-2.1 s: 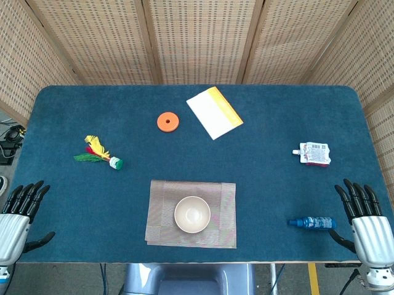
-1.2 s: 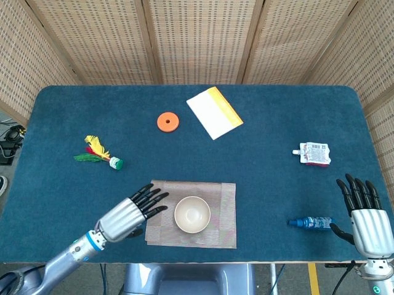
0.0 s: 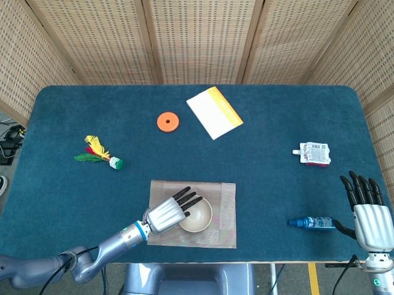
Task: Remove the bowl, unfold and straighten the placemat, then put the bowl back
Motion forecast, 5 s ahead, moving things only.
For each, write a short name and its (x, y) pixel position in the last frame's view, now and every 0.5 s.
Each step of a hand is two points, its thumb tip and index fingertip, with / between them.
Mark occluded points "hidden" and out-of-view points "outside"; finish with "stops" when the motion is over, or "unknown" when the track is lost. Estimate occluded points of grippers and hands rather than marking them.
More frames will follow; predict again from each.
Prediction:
beige bowl: (195, 214) (180, 181) (139, 142) (140, 144) (137, 147) stops
left hand: (182, 220)/(190, 214) (166, 188)/(172, 181) (125, 154)/(128, 149) (128, 162)/(135, 135) (133, 193)/(146, 167) (135, 226)/(149, 213) (136, 239)/(148, 229) (142, 239)/(153, 231) (149, 239)/(159, 232) (152, 237)/(160, 232) (156, 225)/(162, 221)

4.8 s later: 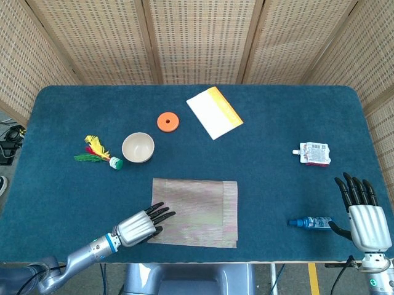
brown woven placemat: (194, 213) (193, 211) (194, 200) (190, 185) (188, 181) stops
left hand: (153, 236)/(159, 232) (161, 208)/(165, 204) (162, 163)/(165, 159) (155, 132)/(156, 122) (143, 128)/(141, 95) (101, 155)/(91, 109) (70, 186)/(57, 139) (70, 199)/(61, 152) (74, 201)/(68, 154) (75, 202)/(69, 155) (76, 202)/(71, 156)
right hand: (329, 222)/(336, 178) (327, 222)/(334, 178) (327, 222)/(333, 178) (328, 221)/(334, 177) (325, 222)/(330, 178) (306, 228)/(299, 186) (273, 237)/(251, 205) (244, 238)/(219, 217) (228, 235)/(204, 219) (222, 231)/(199, 215) (217, 227)/(209, 221)

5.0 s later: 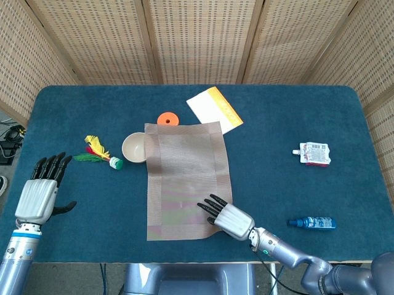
brown woven placemat: (188, 182) (202, 195) (228, 191) (235, 179) (234, 177) (233, 178) (233, 178) (233, 178) (234, 177) (239, 176) (241, 175)
left hand: (76, 202)/(71, 156) (77, 203)/(73, 157) (79, 203)/(76, 158) (80, 203)/(78, 158) (101, 204)/(106, 161) (131, 202)/(145, 169) (159, 202)/(179, 183) (169, 205)/(189, 192) (176, 204)/(194, 194) (180, 204)/(196, 195) (184, 204)/(195, 197)
right hand: (217, 227)/(209, 221) (242, 222)/(236, 216) (262, 184)/(248, 173) (259, 156)/(242, 140) (284, 167)/(267, 139) (306, 194)/(298, 155) (313, 214)/(317, 172) stops

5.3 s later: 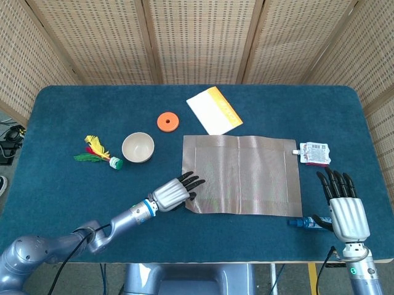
beige bowl: (138, 147) (138, 147) (138, 147) (137, 148) (135, 149) (134, 149) (134, 149) (134, 149) (134, 149) (137, 146) (150, 153)
brown woven placemat: (241, 175) (240, 177) (222, 186) (206, 195) (198, 202) (194, 205) stops
left hand: (185, 203)/(193, 199) (186, 203)/(191, 200) (168, 212)/(172, 209) (149, 223)/(152, 220) (141, 231)/(144, 229) (137, 236)/(145, 230) (132, 237)/(148, 222) (121, 212)/(140, 177) (121, 169)/(128, 141) (129, 165)/(133, 156) (141, 170)/(144, 166)

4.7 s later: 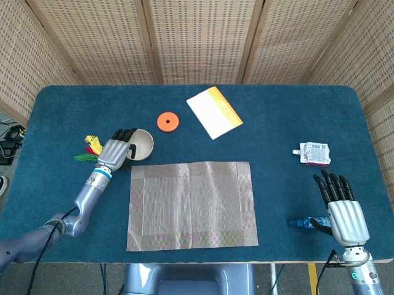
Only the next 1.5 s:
beige bowl: (137, 144) (162, 160) (184, 200) (190, 205)
left hand: (129, 163)/(132, 158) (151, 176)/(153, 173) (169, 213)/(172, 210) (175, 219)/(179, 214)

